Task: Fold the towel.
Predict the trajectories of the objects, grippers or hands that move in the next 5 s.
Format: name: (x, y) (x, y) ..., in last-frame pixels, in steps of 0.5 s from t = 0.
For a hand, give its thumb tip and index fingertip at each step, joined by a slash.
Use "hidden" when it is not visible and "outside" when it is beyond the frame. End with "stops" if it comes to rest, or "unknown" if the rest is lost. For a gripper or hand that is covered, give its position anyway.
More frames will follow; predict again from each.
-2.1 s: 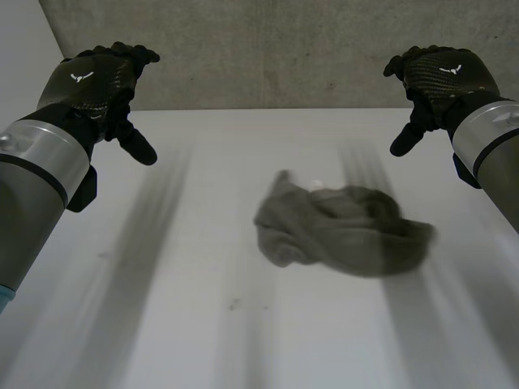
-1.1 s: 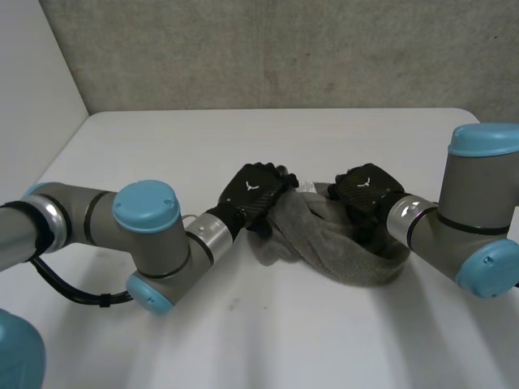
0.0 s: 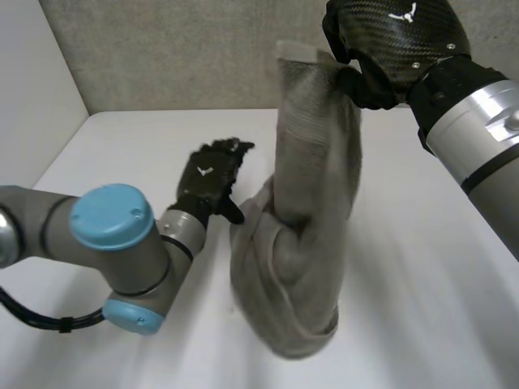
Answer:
gray towel: (298, 217) (310, 219) (269, 146) (260, 193) (251, 240) (238, 200) (229, 187) (230, 197) (230, 208) (228, 215) (225, 213)
left hand: (240, 220)/(252, 145) (258, 223)/(264, 211) (151, 126)/(158, 111) (164, 162)/(169, 147) (177, 199)/(181, 184) (156, 105)/(166, 94) (134, 53)/(144, 44) (123, 45)/(133, 36) (115, 76)/(123, 67) (119, 94)/(127, 84) (118, 97)/(126, 89)
right hand: (342, 79)/(342, 61) (367, 71)/(368, 55) (379, 89)/(379, 75) (378, 128)/(373, 93) (378, 168)/(366, 110) (327, 239)/(309, 184) (296, 251)/(283, 214) (299, 257)/(284, 232) (321, 312)/(299, 261) (353, 301)/(336, 265) (351, 265)/(344, 248)

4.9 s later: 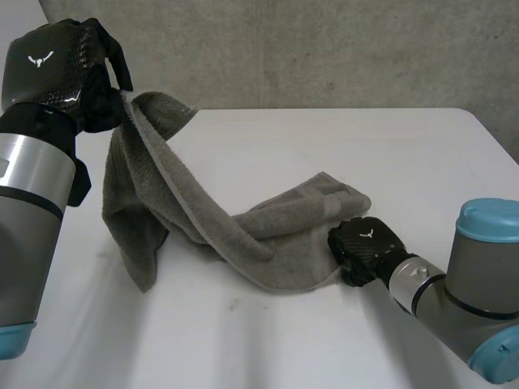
gray towel: (225, 215) (222, 207) (237, 196) (262, 169) (249, 119) (271, 198) (271, 207) (271, 212) (271, 212) (271, 212) (273, 199)
left hand: (120, 97)/(128, 88) (112, 98)/(120, 91) (89, 122)/(96, 110) (128, 219)/(135, 207) outside (137, 223)/(145, 202) (160, 243)/(175, 204) (172, 256)/(192, 211) (168, 259)/(189, 224) (166, 253)/(184, 227) (124, 187)/(139, 171)
right hand: (346, 277)/(338, 259) (370, 219)/(366, 203) (454, 130)/(451, 118) (433, 203)/(425, 191) outside (410, 210)/(402, 198) (414, 227)/(405, 214) (417, 237)/(408, 224) (419, 237)/(411, 225) (420, 236)/(412, 225) (460, 185)/(453, 171)

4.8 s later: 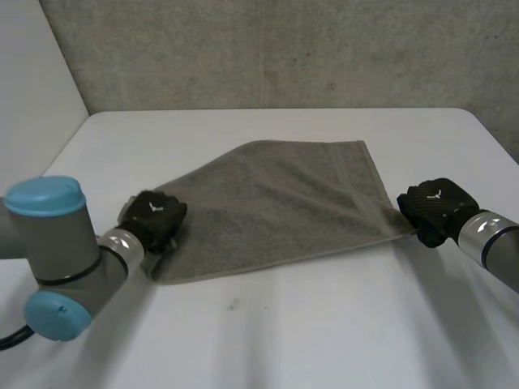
gray towel: (271, 212) (276, 180) (296, 216) (312, 246) (309, 250) (308, 251) (308, 251) (316, 221) (309, 225) (282, 152) (262, 72)
left hand: (162, 247)/(178, 229) (67, 96)/(79, 86) (107, 180)/(121, 161) (140, 250)/(158, 221) (143, 261)/(171, 220) (160, 279)/(187, 245) (181, 298)/(203, 277) (143, 212)/(159, 196) (131, 191)/(144, 175) (139, 214)/(151, 197) outside
right hand: (421, 235)/(413, 224) (517, 109)/(514, 91) (477, 158)/(470, 143) (442, 199)/(434, 187) (440, 205)/(432, 193) (438, 208)/(431, 197) (437, 212)/(429, 200) (491, 158)/(485, 145) (487, 165)/(479, 153) (456, 199)/(444, 189) outside

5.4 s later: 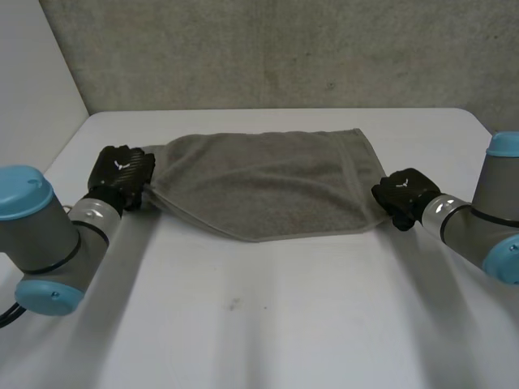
gray towel: (266, 182) (266, 182) (265, 181) (263, 180) (290, 222) (290, 220) (290, 216) (289, 212) (289, 211) (343, 217) (333, 221)
left hand: (138, 199)/(148, 180) (134, 198)/(145, 179) (133, 197)/(143, 178) (132, 197)/(143, 177) (119, 259)/(130, 242) (146, 199)/(158, 180) (149, 202)/(164, 156) (151, 204)/(170, 133) (155, 218)/(176, 144) (154, 219)/(175, 143) (180, 211)/(200, 135)
right hand: (395, 222)/(384, 207) (394, 230)/(381, 208) (389, 220)/(379, 199) (383, 198)/(378, 185) (470, 254)/(451, 237) (430, 198)/(416, 184) (436, 206)/(420, 177) (442, 215)/(424, 169) (443, 225)/(433, 204) outside outside

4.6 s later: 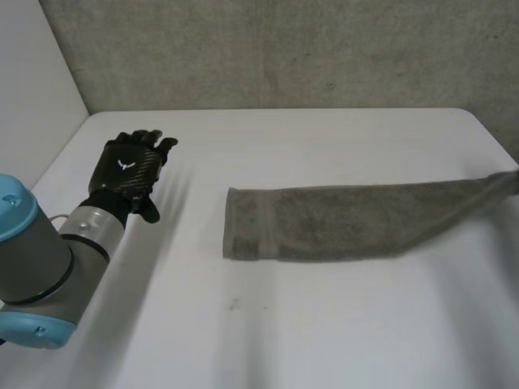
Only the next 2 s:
gray towel: (357, 219) (327, 221) (304, 223) (306, 222) (283, 229)
left hand: (154, 218)/(175, 142) (186, 209)/(206, 133) (214, 207)/(233, 131) (227, 233)/(249, 160) (202, 208)/(219, 130)
right hand: outside outside (345, 216)/(321, 161) (372, 202)/(354, 170) (310, 228)/(279, 179)

